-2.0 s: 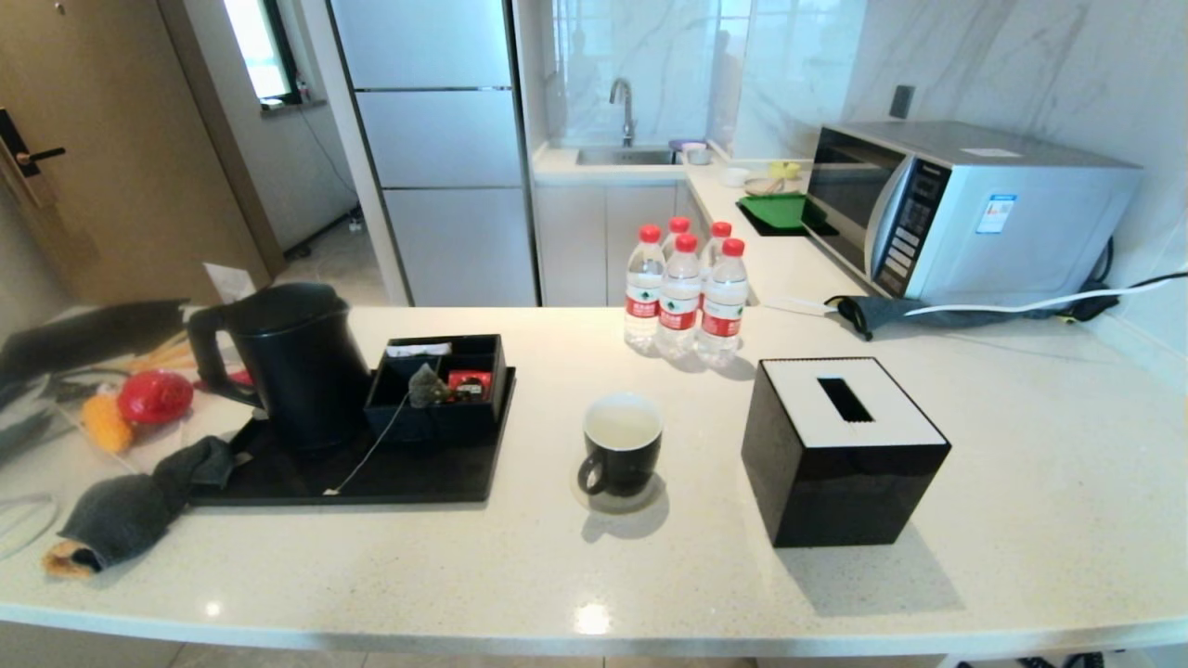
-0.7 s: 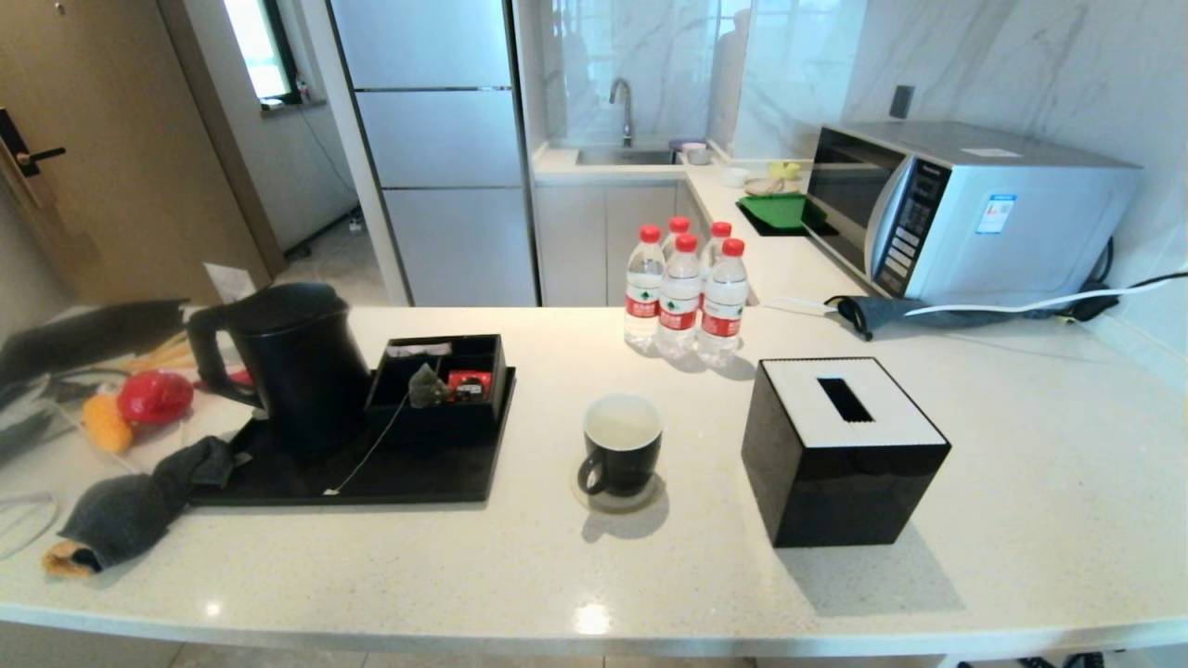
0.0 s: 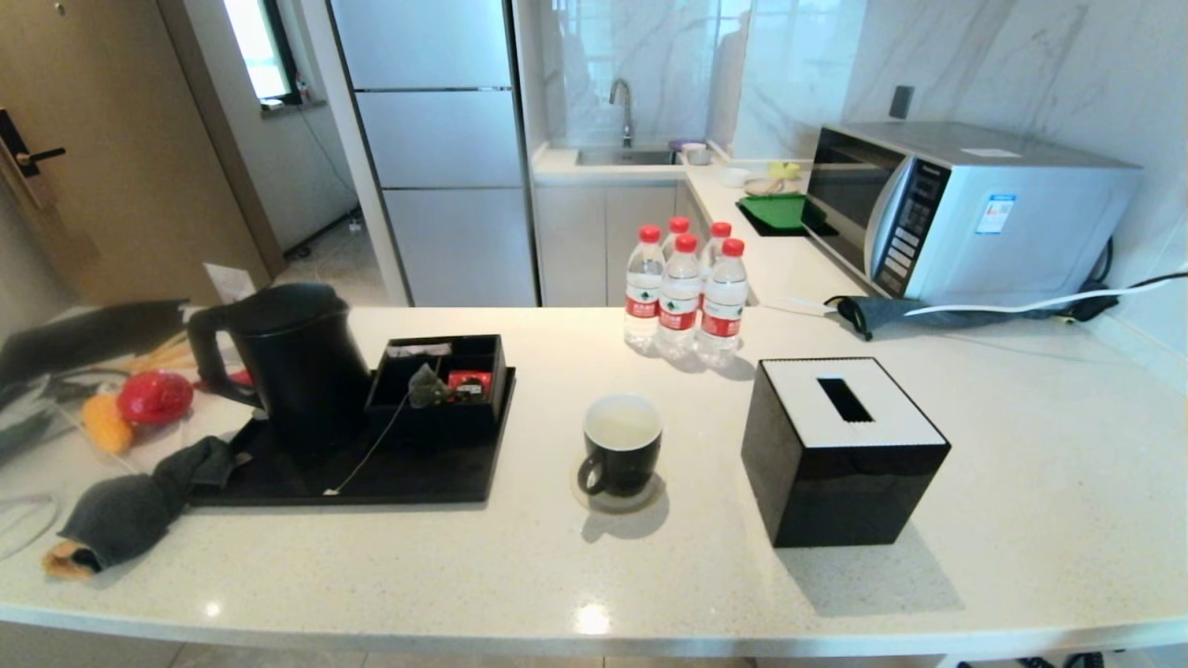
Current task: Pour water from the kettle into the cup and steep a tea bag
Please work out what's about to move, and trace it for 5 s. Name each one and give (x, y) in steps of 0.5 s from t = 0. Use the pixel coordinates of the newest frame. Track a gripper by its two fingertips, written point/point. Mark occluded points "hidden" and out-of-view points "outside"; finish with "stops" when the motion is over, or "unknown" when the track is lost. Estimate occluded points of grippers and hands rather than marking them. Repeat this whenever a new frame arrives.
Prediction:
robot's left gripper: outside outside outside (12, 479)/(91, 450) (58, 445)/(159, 418) (66, 390)/(168, 372) (94, 381)/(191, 366) (114, 365)/(208, 353) (143, 356)/(231, 346) (151, 353)/(237, 345) (155, 348)/(240, 341)

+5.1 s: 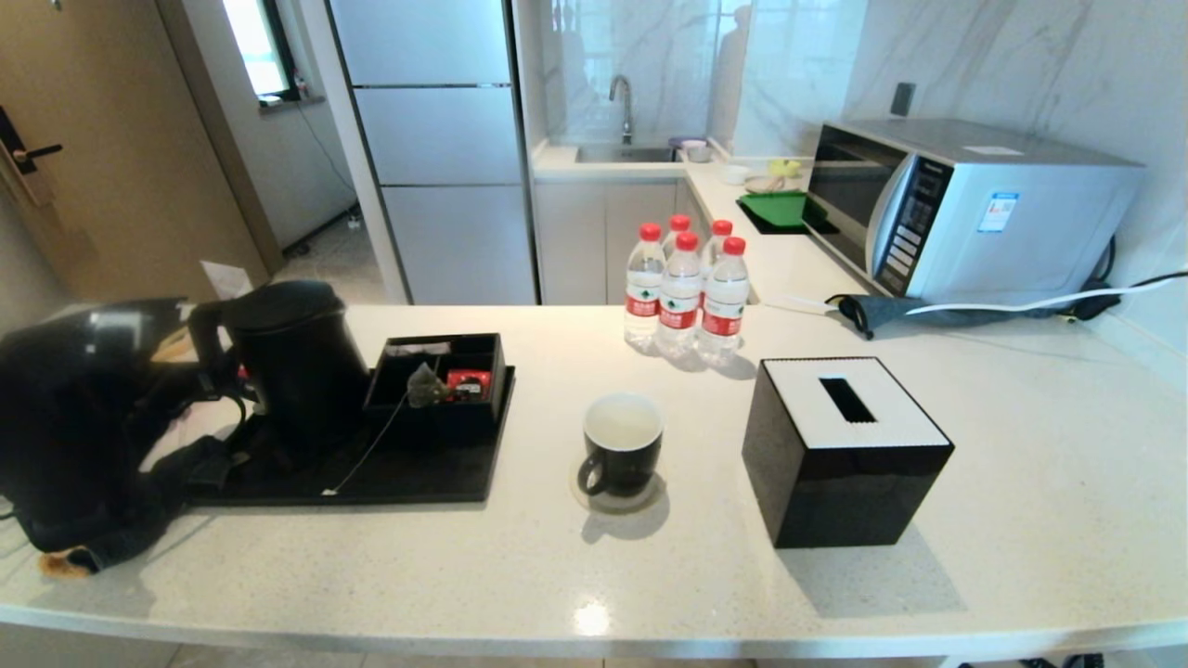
black electric kettle: (291, 364) (295, 362) (298, 361) (300, 359) (298, 354) (305, 350) (295, 352) (269, 344) (240, 333) (233, 338) (271, 363)
robot's left gripper: (158, 347)/(242, 340) (165, 329)/(247, 324) (179, 314)/(259, 310) (198, 311)/(252, 309) (218, 309)/(235, 308) (222, 299)/(239, 298) (207, 303)/(225, 301) (169, 293)/(188, 291) (126, 279)/(149, 277) (96, 274)/(122, 272) (140, 293)/(167, 292)

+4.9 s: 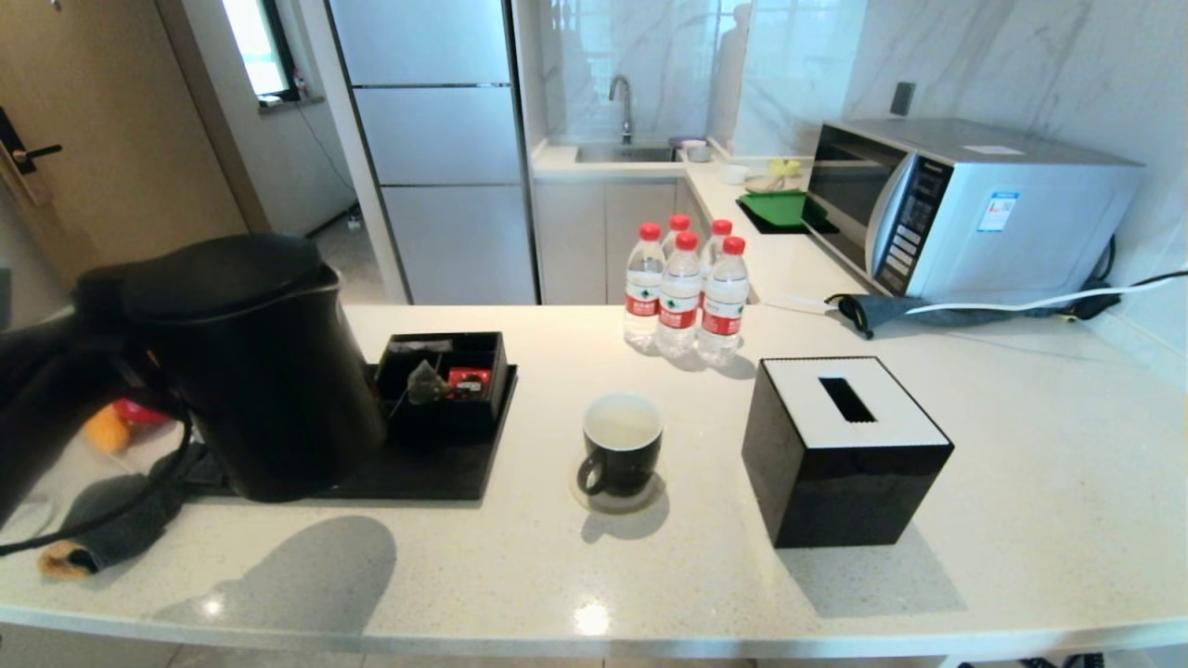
black electric kettle: (256, 362) (310, 367) (418, 371) (467, 392) (460, 395) (463, 395) (465, 394) (468, 394) (478, 398) (485, 397) (491, 393)
robot's left gripper: (126, 289)/(153, 288) (187, 286)/(213, 285) (298, 287)/(323, 288) (353, 311)/(377, 314) (344, 316)/(368, 319) (353, 318)/(377, 322) (363, 312)/(386, 318) (376, 302)/(398, 310) (394, 303)/(417, 312) (392, 302)/(415, 311) (405, 286)/(427, 296)

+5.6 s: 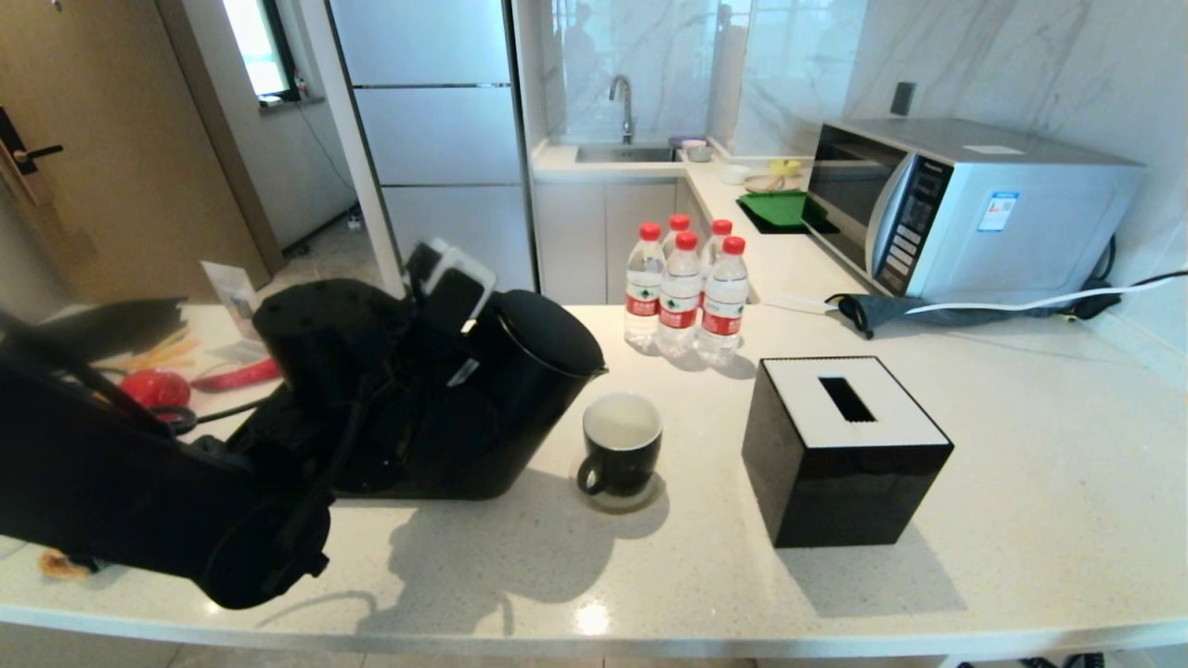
robot's left gripper: (421, 286)/(442, 297) (424, 290)/(444, 301) (430, 294)/(449, 306) (442, 298)/(461, 311) (445, 300)/(464, 313) (445, 298)/(463, 311) (446, 292)/(463, 306) (448, 286)/(465, 299) stops

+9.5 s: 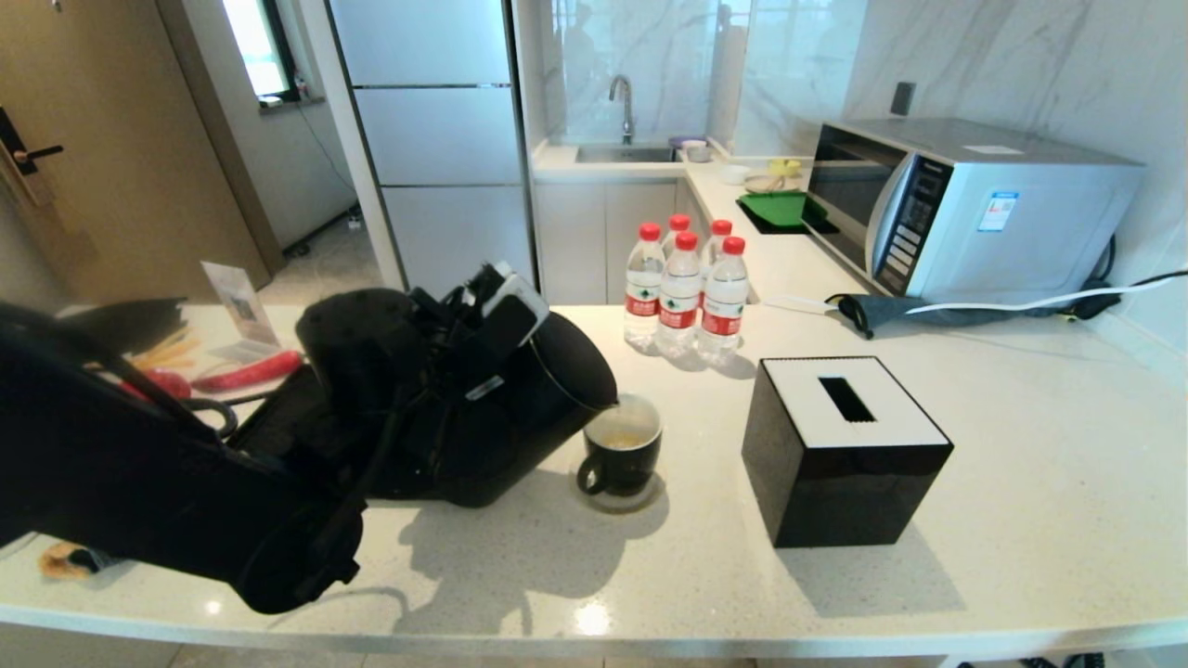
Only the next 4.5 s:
black electric kettle: (507, 401) (507, 397) (512, 386) (481, 337) (352, 263) (245, 252) (249, 278) (252, 304) (250, 329) (291, 351)
robot's left gripper: (454, 290)/(471, 304) (448, 289)/(466, 303) (439, 278)/(459, 291) (371, 235)/(397, 244) (186, 184)/(221, 185) (51, 224)/(86, 217) (68, 286)/(98, 278) (114, 289)/(139, 282) (126, 315)/(150, 308) (181, 334)/(203, 328)

